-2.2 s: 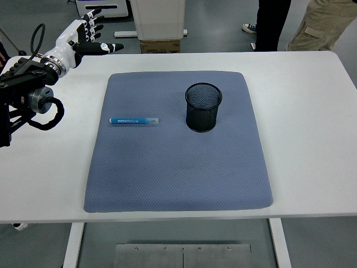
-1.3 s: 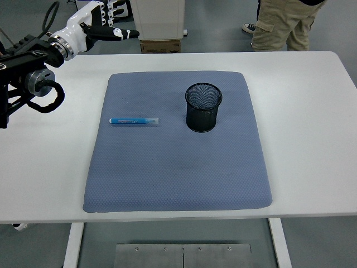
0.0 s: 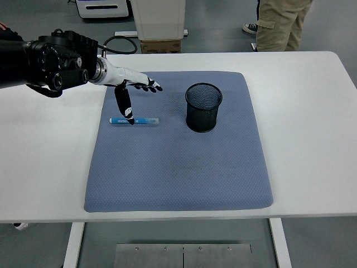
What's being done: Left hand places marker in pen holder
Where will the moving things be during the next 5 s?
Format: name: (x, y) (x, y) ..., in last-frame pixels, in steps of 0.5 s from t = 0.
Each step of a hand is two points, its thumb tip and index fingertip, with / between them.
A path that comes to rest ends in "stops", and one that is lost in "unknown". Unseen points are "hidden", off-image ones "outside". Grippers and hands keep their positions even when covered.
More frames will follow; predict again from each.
blue marker: (134, 121) (134, 121) (134, 121) (134, 121) (134, 121) (133, 121) (132, 125) (132, 126) (133, 126) (144, 120) (150, 113)
white and black robot hand: (133, 124)/(162, 90) (123, 126)/(153, 96) (126, 135)/(157, 106) (130, 134)/(163, 106) (127, 135)/(158, 111) (130, 134)/(151, 118) (133, 131)/(146, 124) (132, 130)/(143, 127) (134, 131)/(145, 127) (145, 124)/(156, 120) (151, 118)/(162, 113)

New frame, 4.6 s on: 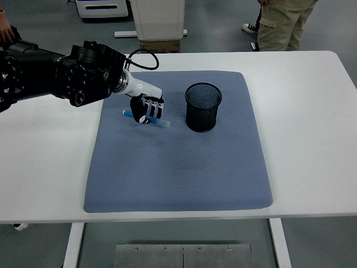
blue marker: (147, 118) (151, 112) (166, 100) (190, 93) (209, 88) (213, 85) (214, 84) (216, 82) (207, 94) (200, 108) (202, 112)
white and black robot hand: (148, 123)/(158, 118) (152, 116)/(163, 111) (167, 104)/(178, 99) (188, 97)/(202, 92) (206, 91)/(221, 85) (210, 89)/(224, 79) (211, 88)/(224, 78) (213, 86)/(226, 74) (217, 87)/(231, 68) (212, 84)/(226, 50) (178, 64)/(177, 21)

